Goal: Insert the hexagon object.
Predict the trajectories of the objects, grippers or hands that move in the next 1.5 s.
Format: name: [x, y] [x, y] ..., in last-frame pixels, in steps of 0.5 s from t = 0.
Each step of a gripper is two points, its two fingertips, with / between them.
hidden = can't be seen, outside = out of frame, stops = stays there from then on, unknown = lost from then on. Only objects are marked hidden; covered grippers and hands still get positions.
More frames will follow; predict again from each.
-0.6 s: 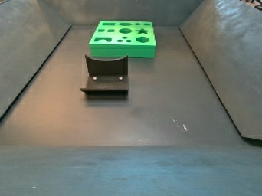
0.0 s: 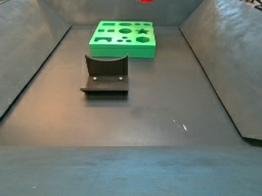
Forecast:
red hexagonal peg: [147, 0] [146, 9] [146, 23] [143, 31]
robot gripper: outside [138, 10]/[154, 13] [138, 19]/[154, 22] [135, 27]/[150, 30]

